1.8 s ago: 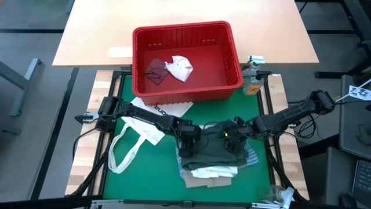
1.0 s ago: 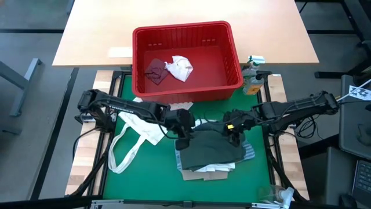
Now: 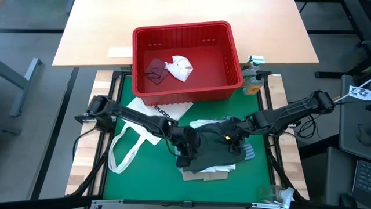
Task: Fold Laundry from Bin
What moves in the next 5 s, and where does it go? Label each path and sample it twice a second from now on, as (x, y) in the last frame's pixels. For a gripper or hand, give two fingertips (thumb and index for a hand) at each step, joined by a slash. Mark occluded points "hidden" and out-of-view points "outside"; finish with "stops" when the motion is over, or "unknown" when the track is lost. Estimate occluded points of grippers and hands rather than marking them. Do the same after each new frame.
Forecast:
operator's hand: outside outside outside outside outside (151, 200)/(136, 185) (150, 199)/(133, 183) (150, 193)/(128, 180) (148, 196)/(133, 179) (149, 196)/(135, 181) (150, 196)/(136, 182)
robot's left gripper: (197, 154)/(197, 159) (197, 112)/(197, 117) (190, 81)/(191, 86) (178, 59)/(181, 62) (166, 46)/(170, 48) (165, 54)/(169, 56) (164, 55)/(168, 57) (160, 53)/(166, 57) (161, 63)/(167, 67) (162, 69)/(167, 73) (163, 70)/(168, 74)
robot's right gripper: (225, 145)/(225, 140) (223, 143)/(223, 138) (229, 142)/(230, 136) (229, 141)/(230, 136) (229, 141)/(230, 136) (229, 141)/(230, 136) (229, 141)/(230, 136) (229, 141)/(230, 136) (229, 141)/(230, 136) (234, 142)/(234, 137) (237, 132)/(238, 126)

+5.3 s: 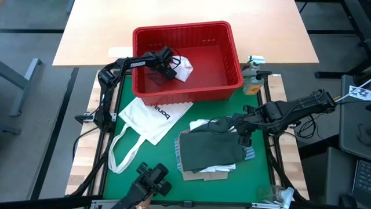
maroon cloth: (157, 74) (164, 71) (176, 64) (182, 50) (195, 71) (208, 108) (208, 116) stops
operator's hand: (151, 196)/(137, 182) (154, 199)/(142, 182) (161, 197)/(147, 179) (165, 199)/(151, 183) outside outside outside outside outside outside outside
robot's left gripper: (164, 71)/(169, 75) (170, 75)/(170, 76) (180, 60)/(180, 60) (187, 43)/(187, 43) (199, 65)/(199, 65) (209, 104)/(209, 105) (210, 117)/(210, 118) (210, 117)/(210, 118) (210, 117)/(210, 118) (210, 118)/(210, 118) (212, 109)/(212, 113)
robot's right gripper: (237, 132)/(238, 127) (236, 132)/(237, 127) (236, 132)/(237, 126) (236, 131)/(237, 126) (238, 128)/(239, 123) (230, 113)/(231, 107) (220, 115)/(221, 108) (217, 119)/(217, 112) (217, 118)/(217, 111) (216, 119)/(216, 113) (215, 115)/(215, 115)

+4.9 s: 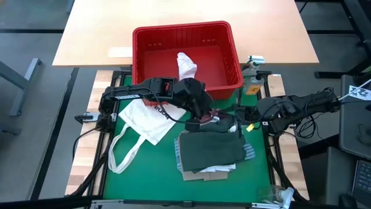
maroon cloth: (207, 116) (209, 113) (211, 110) (213, 103) (212, 109) (211, 121) (215, 131) (219, 142) (217, 153) (215, 165) (214, 165)
robot's left gripper: (212, 112)/(211, 114) (212, 97)/(212, 106) (213, 95)/(214, 105) (214, 110)/(214, 120) (206, 106)/(206, 116) (199, 105)/(201, 114) (204, 114)/(205, 123) (205, 137)/(205, 138) (203, 167)/(203, 167) (201, 185)/(201, 185) (201, 163)/(201, 164)
robot's right gripper: (215, 116)/(215, 115) (218, 100)/(218, 99) (220, 92)/(220, 92) (220, 91)/(220, 91) (217, 99)/(217, 99) (219, 112)/(219, 112) (222, 122)/(222, 121) (229, 134)/(229, 134) (237, 174)/(237, 174) (233, 185)/(233, 185) (231, 157)/(231, 157)

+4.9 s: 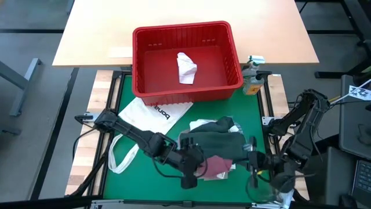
maroon cloth: (213, 167) (215, 157) (215, 152) stops
robot's left gripper: (201, 168)/(201, 168) (203, 145)/(203, 145) (201, 135)/(201, 135) (198, 133)/(199, 137) (201, 137)/(201, 144) (203, 137)/(203, 144) (203, 137)/(203, 143) (203, 139)/(203, 146) (205, 157)/(204, 164) (209, 176)/(205, 182) (211, 175)/(207, 179)
robot's right gripper: (232, 164)/(232, 163) (228, 136)/(229, 136) (227, 128)/(227, 128) (227, 128)/(227, 126) (230, 136)/(231, 129) (228, 141)/(229, 133) (226, 137)/(227, 130) (227, 143)/(226, 136) (231, 166)/(228, 158) (236, 175)/(233, 166) (235, 176)/(232, 167)

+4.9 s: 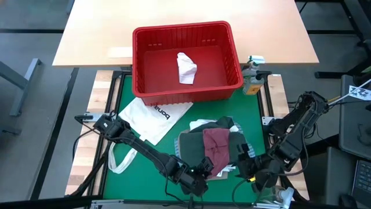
maroon cloth: (216, 152) (216, 152) (216, 152) (217, 151) (217, 151) (217, 150) (217, 150) (217, 148) (217, 145) (217, 142) (216, 140)
robot's left gripper: (212, 174)/(207, 179) (211, 174)/(206, 177) (215, 175)/(214, 177) (226, 167)/(226, 167) (228, 160)/(228, 160) (229, 160)/(229, 160) (229, 160)/(229, 160) (229, 160)/(229, 160) (220, 156)/(220, 156) (214, 141)/(214, 141) (209, 132)/(209, 132)
robot's right gripper: (235, 176)/(232, 167) (235, 176)/(232, 167) (235, 176)/(232, 167) (234, 178)/(231, 169) (237, 173)/(237, 165) (234, 174)/(235, 166) (228, 174)/(231, 166) (228, 170)/(229, 168) (229, 162)/(229, 161) (226, 139)/(226, 139) (224, 129)/(224, 129)

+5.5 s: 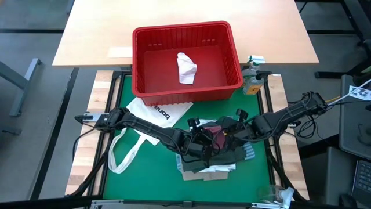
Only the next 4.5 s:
robot's left gripper: (209, 130)/(210, 134) (209, 128)/(210, 133) (210, 131)/(211, 135) (207, 130)/(207, 131) (200, 131)/(200, 132) (204, 133)/(204, 133) (205, 139)/(205, 139) (205, 125)/(205, 128) (206, 133)/(206, 137) (201, 130)/(202, 134)
robot's right gripper: (225, 129)/(225, 128) (225, 133)/(227, 128) (227, 134)/(229, 129) (224, 128)/(227, 123) (220, 129)/(223, 124) (222, 129)/(225, 123) (222, 143)/(224, 137) stops

